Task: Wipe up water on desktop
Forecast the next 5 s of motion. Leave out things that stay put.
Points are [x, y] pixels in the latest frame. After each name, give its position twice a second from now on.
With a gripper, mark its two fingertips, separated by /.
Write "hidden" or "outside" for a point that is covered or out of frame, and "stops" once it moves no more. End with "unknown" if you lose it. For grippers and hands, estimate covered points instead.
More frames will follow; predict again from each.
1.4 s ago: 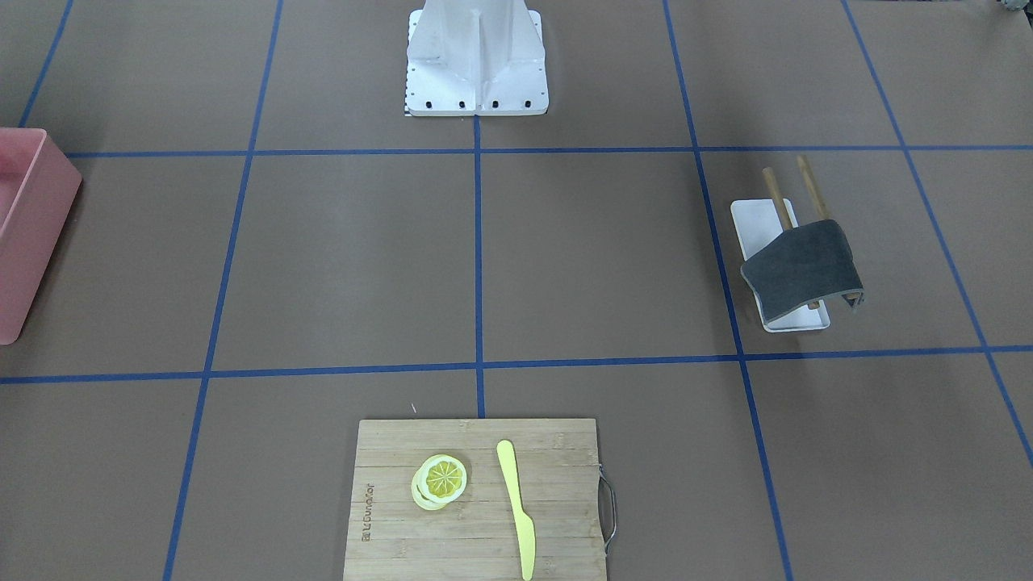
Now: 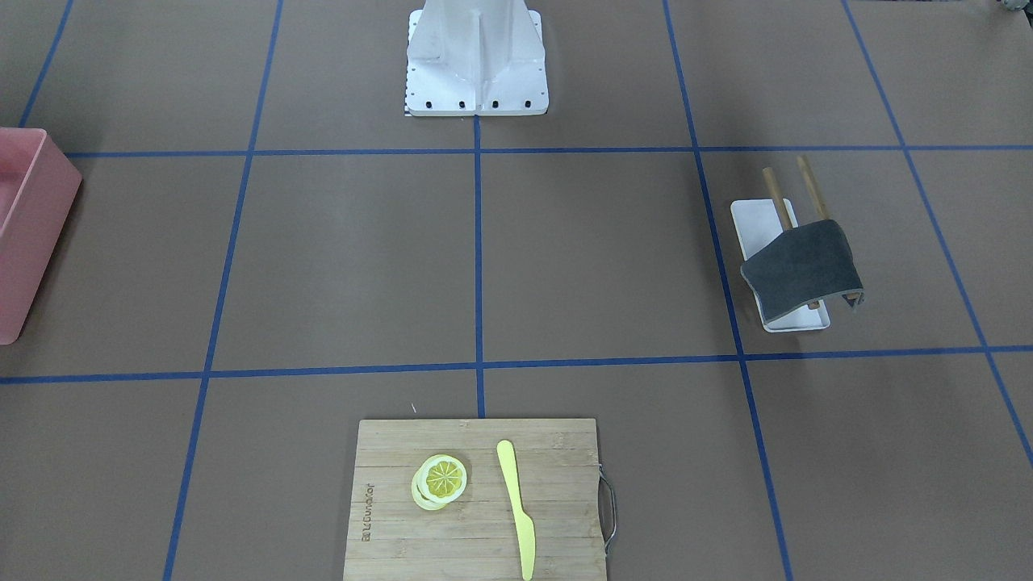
robot's left gripper: outside outside outside outside outside [957, 248]/[913, 250] [903, 249]/[861, 251] [879, 251]/[837, 251] [867, 255]/[833, 255] [855, 256]/[827, 256] [841, 256]/[834, 256]

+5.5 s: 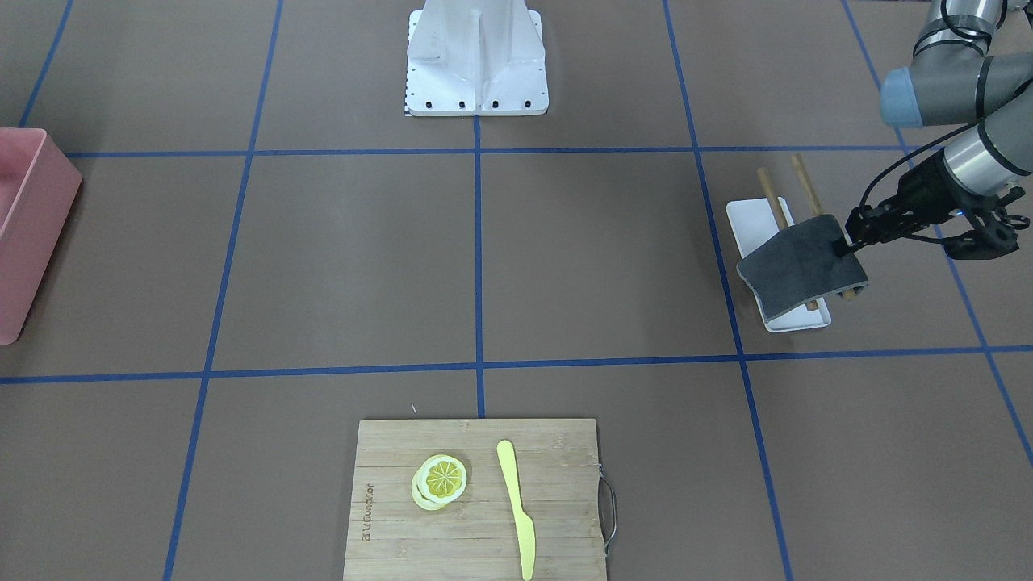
dark grey cloth: [801, 266] [822, 266] [842, 266] [803, 277] [690, 300] [601, 293] [521, 277] [480, 253] [453, 233] [426, 212] [422, 214]
robot's left gripper: [837, 252]/[835, 252] [863, 245]/[862, 244] [896, 247]/[895, 248] [865, 259]/[865, 260] [716, 283]/[715, 284] [616, 280]/[615, 282] [535, 258]/[534, 259] [490, 233]/[489, 234] [455, 209]/[454, 210] [433, 193]/[432, 195] [427, 192]/[426, 193]
robot's right gripper: outside outside outside outside outside [81, 238]/[10, 277] [258, 209]/[202, 260] [389, 183]/[341, 234] [404, 179]/[358, 230] [408, 180]/[365, 227] [404, 194]/[382, 218]

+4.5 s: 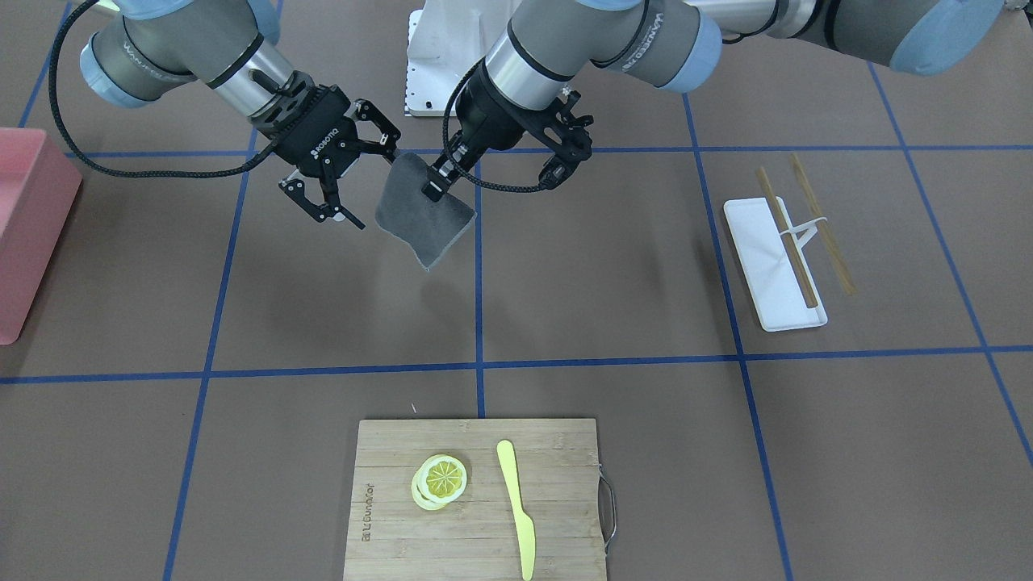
dark grey cloth: [424, 211] [421, 215] [418, 218] [415, 221] [331, 247] [236, 275] [145, 303] [97, 325] [127, 315] [170, 285] [220, 238]
robot's left gripper: [432, 193]/[431, 194] [427, 192]/[426, 193] [425, 195]/[424, 196] [431, 192]/[422, 201] [474, 189]/[436, 220] [575, 212]/[524, 227] [675, 244]/[614, 248] [827, 231]/[752, 235] [1019, 232]/[927, 231] outside/[964, 238] outside/[982, 248]
robot's right gripper: [408, 180]/[366, 226] [403, 195]/[383, 217] [396, 205]/[393, 208] [395, 205]/[394, 207] [356, 209]/[355, 211] [232, 244]/[230, 245] [112, 288]/[110, 289] [56, 317]/[53, 318] [123, 305]/[121, 307] [192, 247]/[190, 248] [274, 172]/[273, 173]

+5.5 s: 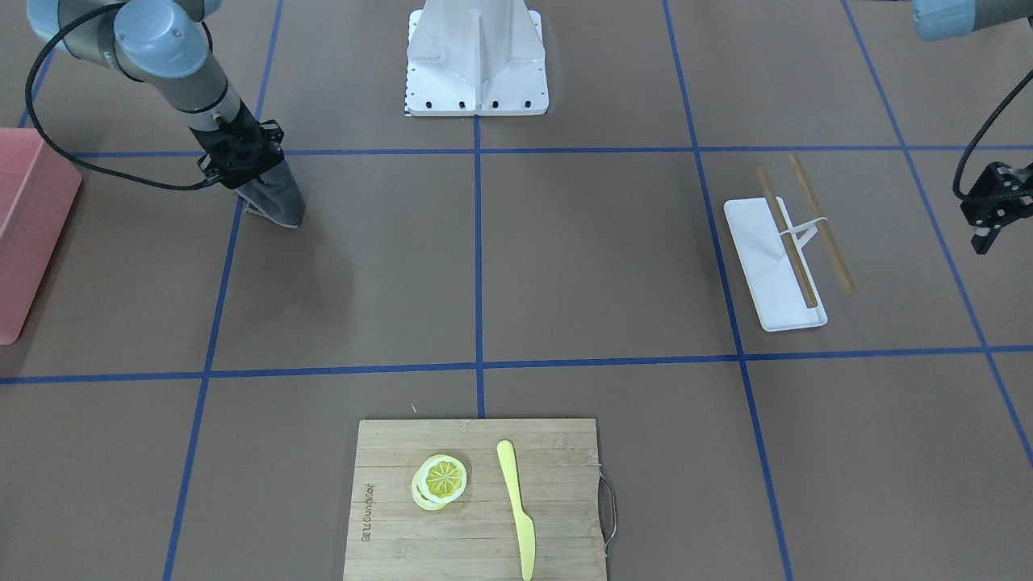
dark grey cloth: [271, 190] [235, 226] [199, 261] [181, 284] [248, 249] [271, 245] [248, 274] [225, 303] [179, 319] [96, 312] [23, 307]
robot's left gripper: outside/[981, 250] outside/[977, 250] outside/[975, 251] outside/[977, 255] outside/[979, 259] outside/[980, 263] outside/[978, 264] outside/[977, 265] outside/[978, 266] outside/[986, 267] outside
robot's right gripper: [267, 181]/[266, 182] [182, 243]/[180, 244] [109, 302]/[107, 303] [150, 302]/[148, 303] [240, 255]/[238, 256] [299, 205]/[298, 206] [273, 234]/[271, 235] [211, 300]/[209, 301] [142, 344]/[140, 345] [50, 348]/[48, 349] outside

